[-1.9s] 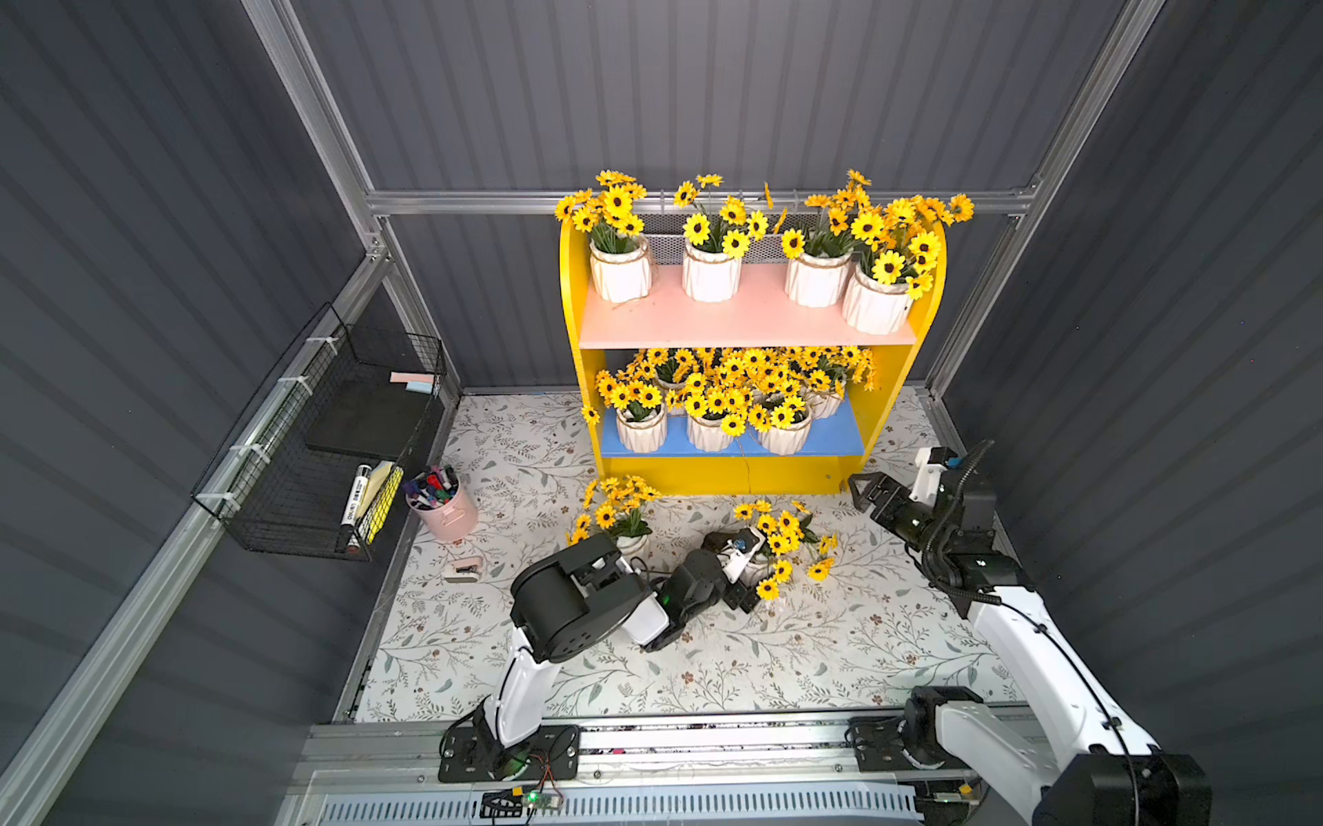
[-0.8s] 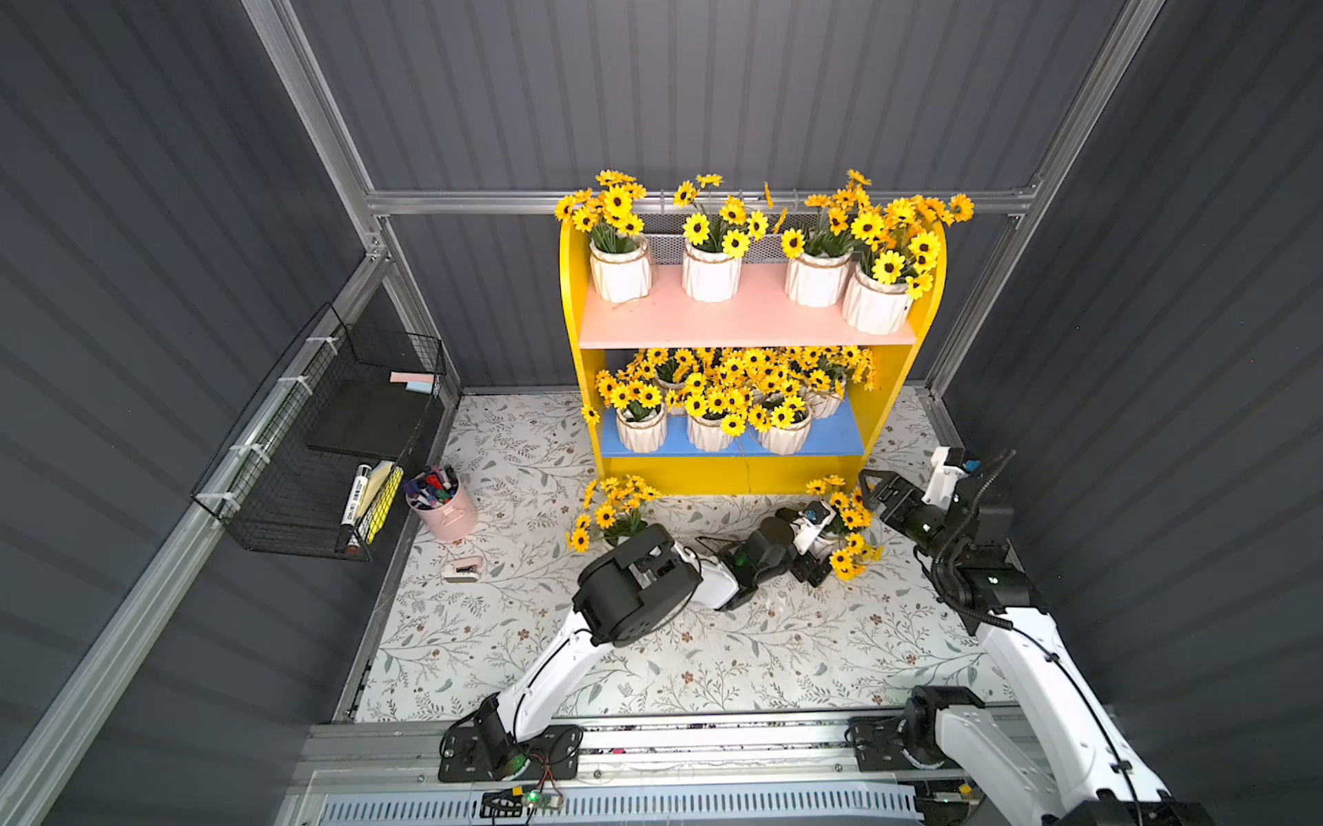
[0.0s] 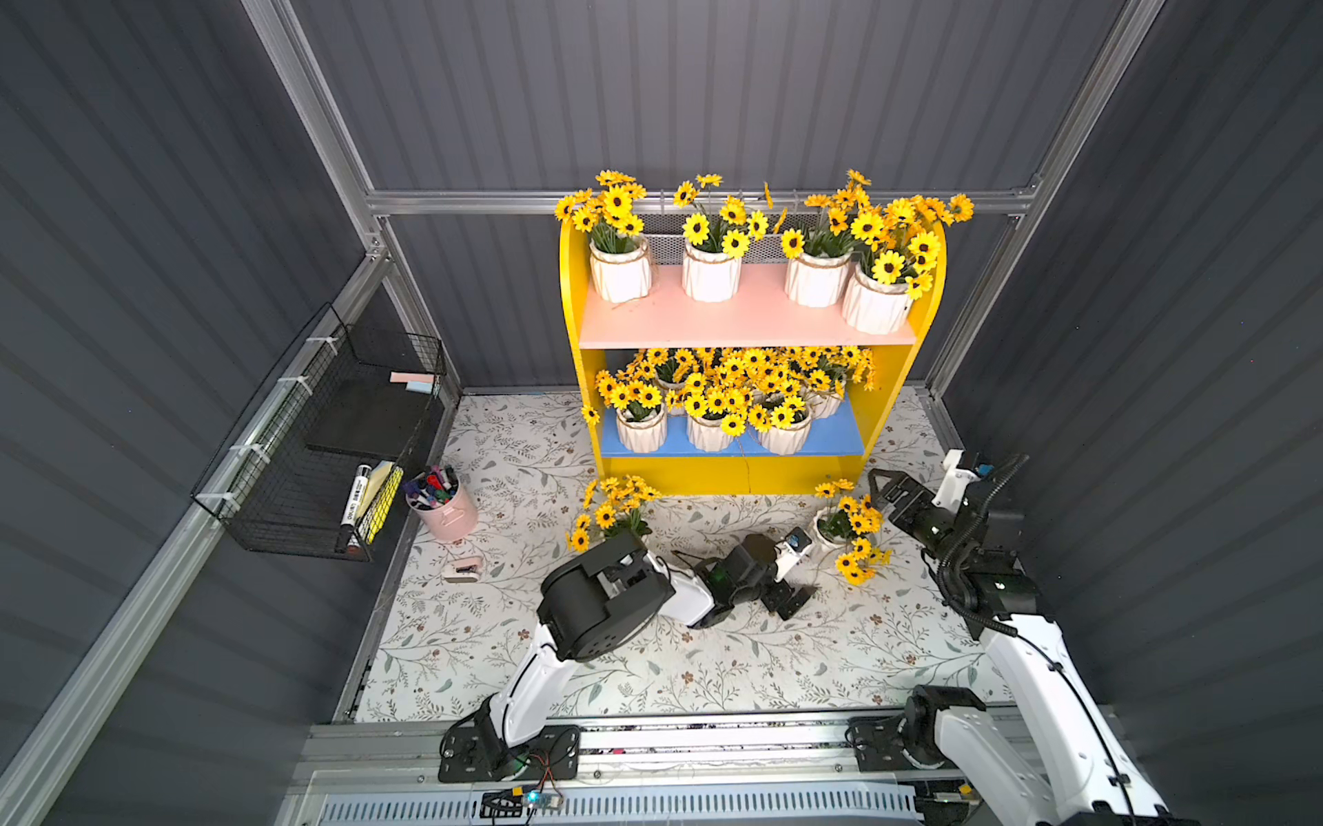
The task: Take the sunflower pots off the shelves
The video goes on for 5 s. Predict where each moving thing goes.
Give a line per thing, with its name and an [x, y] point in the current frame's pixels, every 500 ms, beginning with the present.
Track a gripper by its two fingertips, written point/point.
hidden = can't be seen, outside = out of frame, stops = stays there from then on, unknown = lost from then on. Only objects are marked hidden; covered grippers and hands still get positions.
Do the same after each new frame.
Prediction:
left gripper: [781, 541]/[814, 591] [759, 518]/[792, 568] [647, 465]/[690, 487] [615, 484]/[654, 499] [595, 496]/[633, 505] stops
right gripper: [868, 477]/[897, 469] [854, 450]/[889, 450] [796, 370]/[837, 368] [726, 321]/[773, 317] [686, 288]/[735, 284] [683, 284]/[734, 280] [681, 278]/[731, 274] [674, 273]/[726, 268] [672, 271]/[724, 268] [677, 282]/[729, 281] [681, 293]/[735, 293]

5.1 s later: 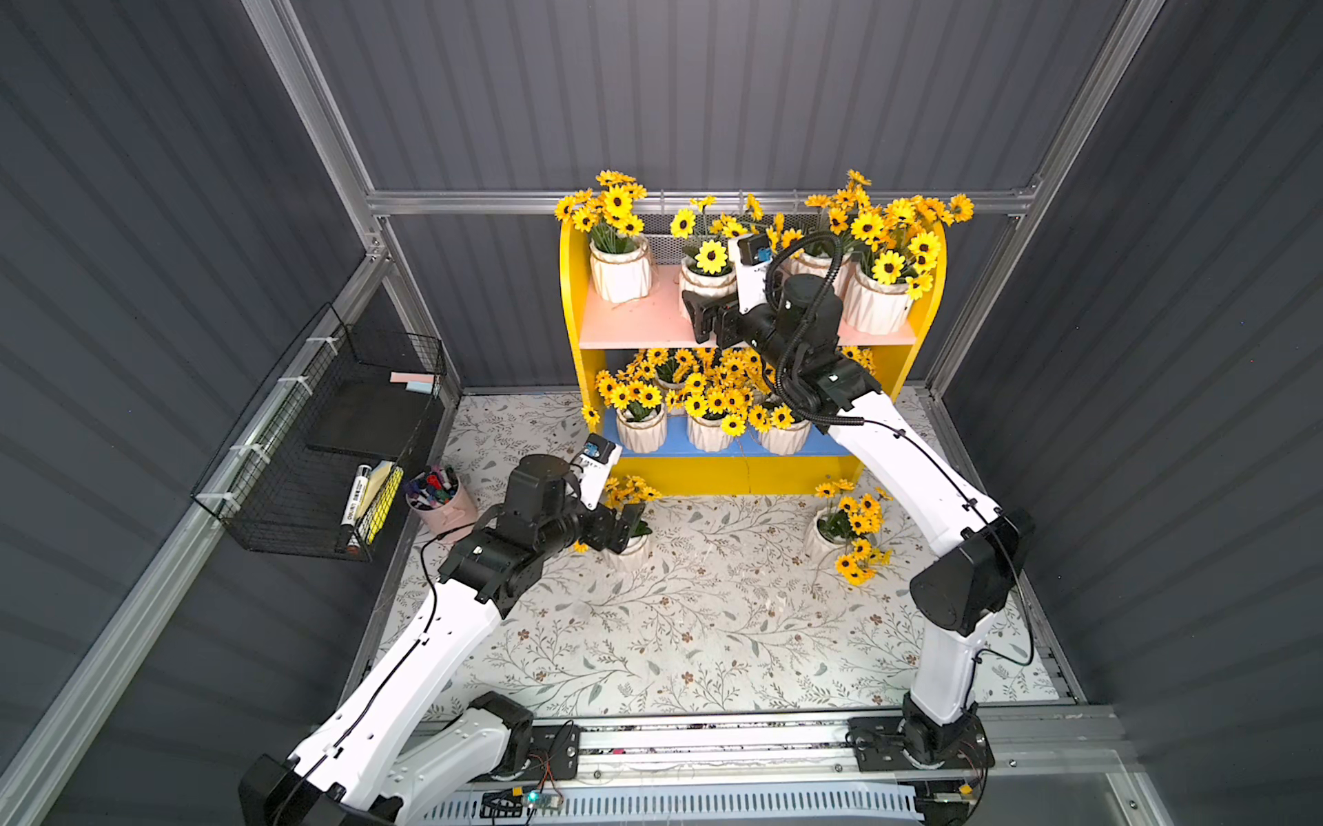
white sunflower pot: [713, 266] [713, 264] [717, 268] [713, 283] [736, 330] [736, 487] [705, 513] [692, 523] [692, 527] [694, 530] [703, 539]
right gripper: [682, 295]/[736, 295] [672, 283]/[730, 285] [674, 291]/[732, 291] [670, 312]/[730, 310] [688, 370]/[746, 361] [703, 516]/[752, 506] [677, 539]/[725, 525] [664, 548]/[713, 534] [665, 556]/[714, 540] [669, 564]/[717, 546] [678, 572]/[724, 555]

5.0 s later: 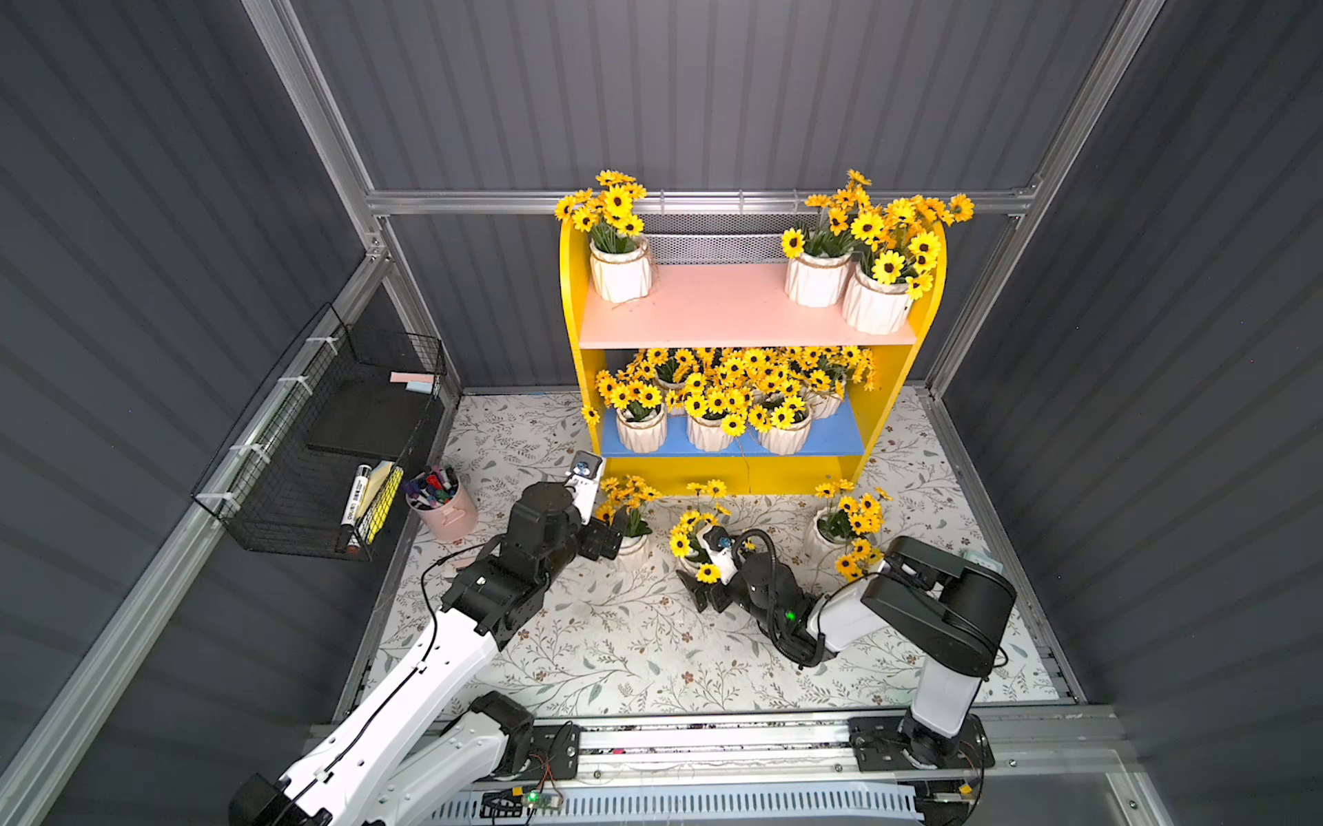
left gripper: [597, 508]/[628, 518] [599, 508]/[630, 518] [602, 507]/[636, 517] [607, 506]/[642, 517] [609, 506]/[644, 519] [613, 508]/[648, 522] [628, 452]/[667, 465] [659, 347]/[702, 358] [658, 326]/[700, 337] [639, 343]/[678, 355] [626, 304]/[670, 312]
right gripper: [678, 572]/[724, 555] [688, 582]/[732, 564] [710, 598]/[750, 578] [726, 611]/[764, 590] [721, 601]/[757, 579] [701, 577]/[736, 556] [716, 584]/[754, 565] [727, 589]/[768, 570] [735, 566]/[778, 554] [748, 533]/[794, 527] [796, 409]/[841, 407]

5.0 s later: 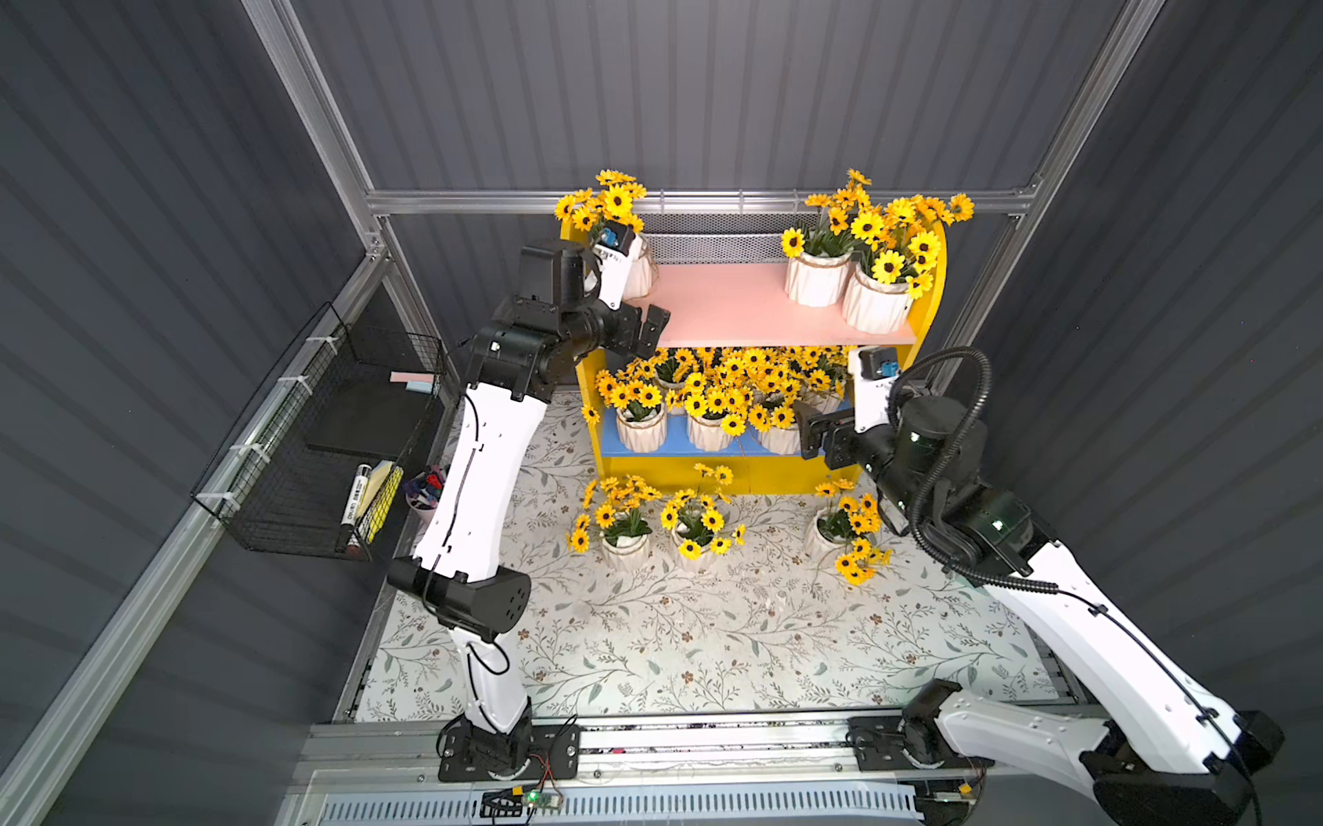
white sunflower pot: [891, 268] [891, 268] [891, 268] [891, 268] [891, 266] [876, 264] [867, 263] stops
left gripper: [626, 304]/[670, 312] [635, 308]/[682, 314] [676, 368]/[721, 378] [674, 386]/[717, 403] [649, 423]/[690, 438] [647, 430]/[688, 444] [644, 454]/[683, 468] [639, 490]/[678, 505] [639, 500]/[678, 514] stops
right gripper: [796, 409]/[841, 407] [827, 347]/[874, 349] [870, 301]/[916, 306] [862, 299]/[912, 301] [848, 301]/[901, 301] [831, 304]/[885, 301] [834, 317]/[886, 315] [832, 313]/[884, 313] [823, 305]/[877, 304] [818, 297]/[871, 297] [815, 296]/[869, 296]

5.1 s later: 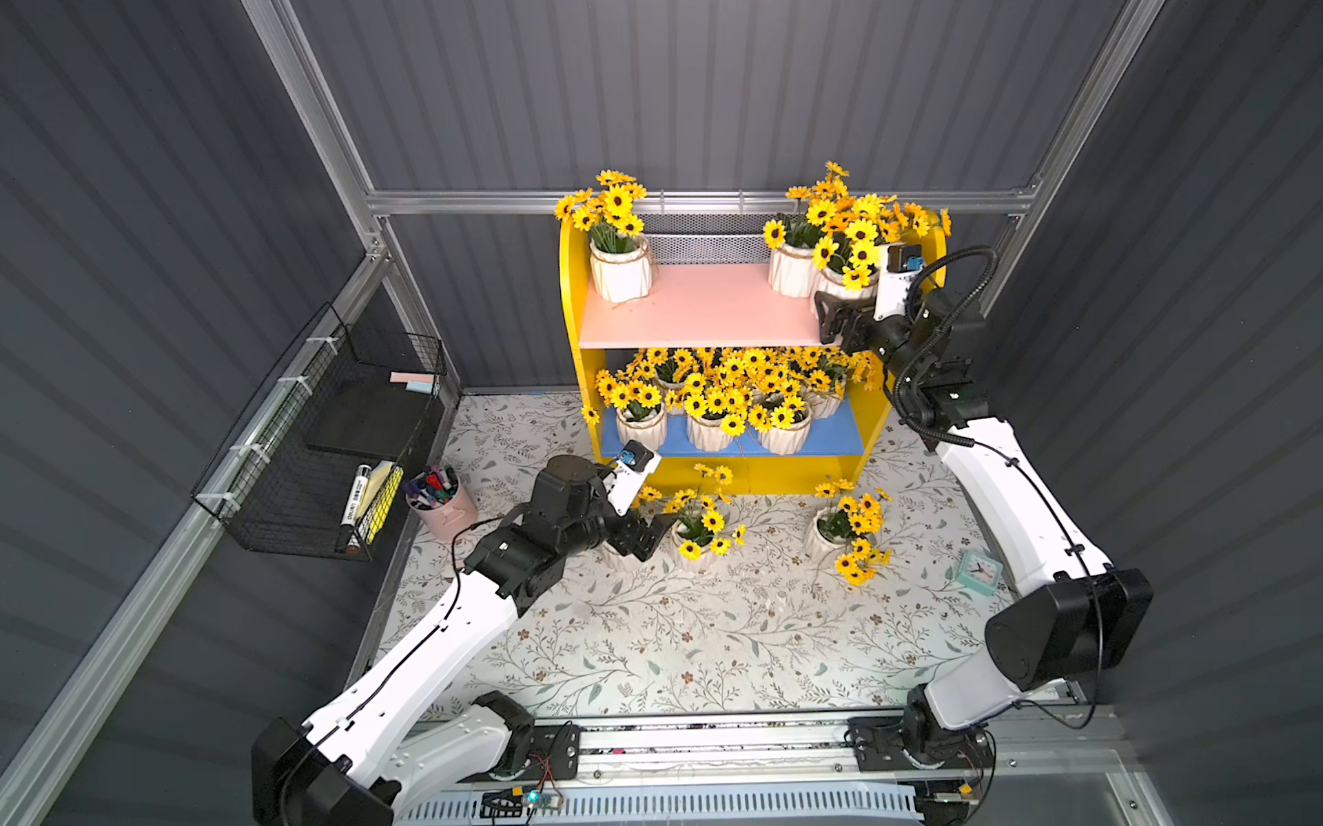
white sunflower pot: [858, 260] [854, 266] [854, 266] [852, 265] [854, 268] [857, 272] [860, 274] [864, 274] [862, 281] [846, 350] [826, 434]
right gripper: [814, 295]/[868, 295] [819, 301]/[872, 304] [812, 289]/[868, 291] [808, 285]/[864, 287] [812, 289]/[868, 292] [816, 293]/[872, 297] [821, 297]/[877, 301] [822, 297]/[881, 303] [821, 308]/[881, 312] [808, 380]/[865, 380] [793, 468]/[846, 463]

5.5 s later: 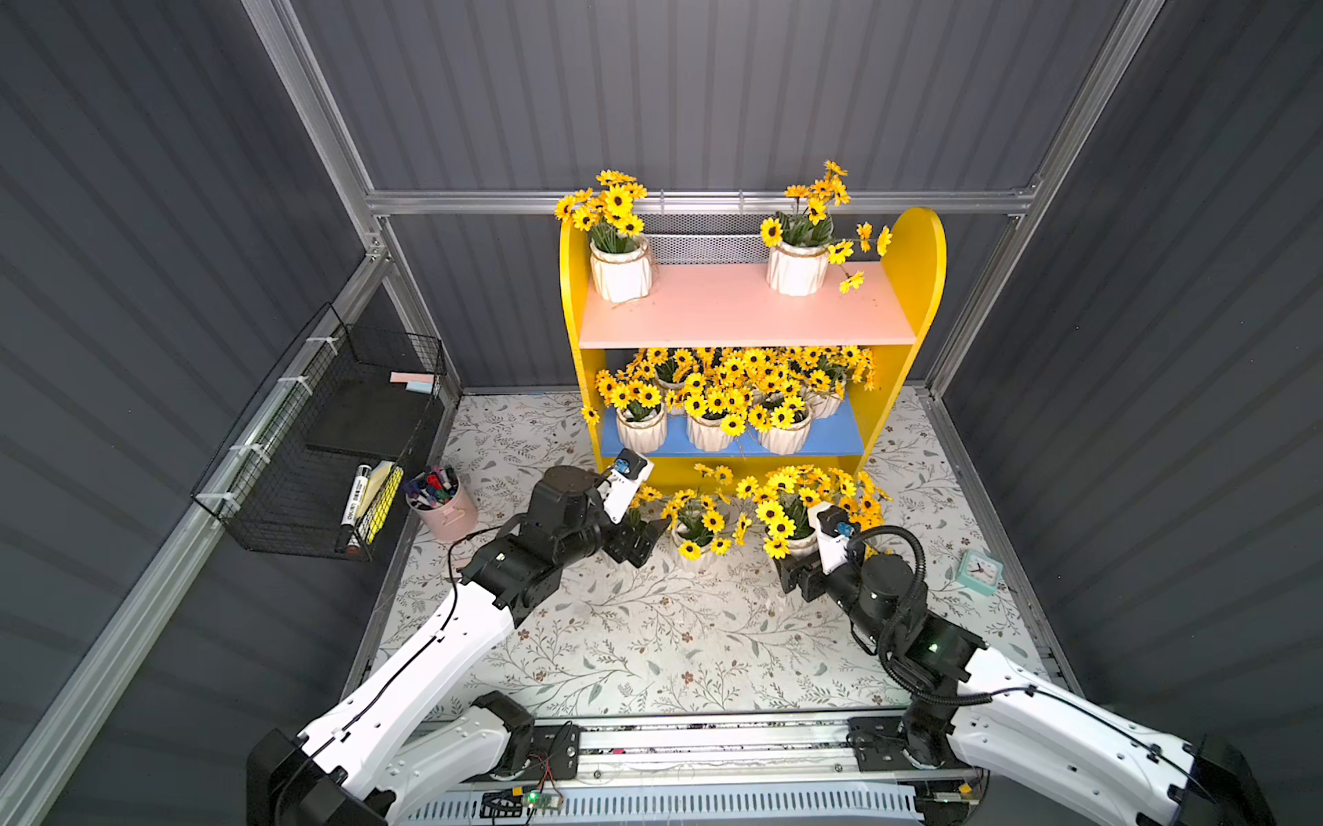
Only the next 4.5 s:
white sunflower pot: [806, 518] [786, 518] [768, 518] stops
right gripper: [777, 555]/[827, 545] [758, 553]/[806, 542] [741, 551]/[789, 539] [737, 549]/[786, 537] [745, 553]/[791, 544] [757, 568]/[799, 555] [759, 511]/[804, 506] [769, 392]/[817, 392] [798, 287]/[846, 289] [788, 264]/[835, 266]

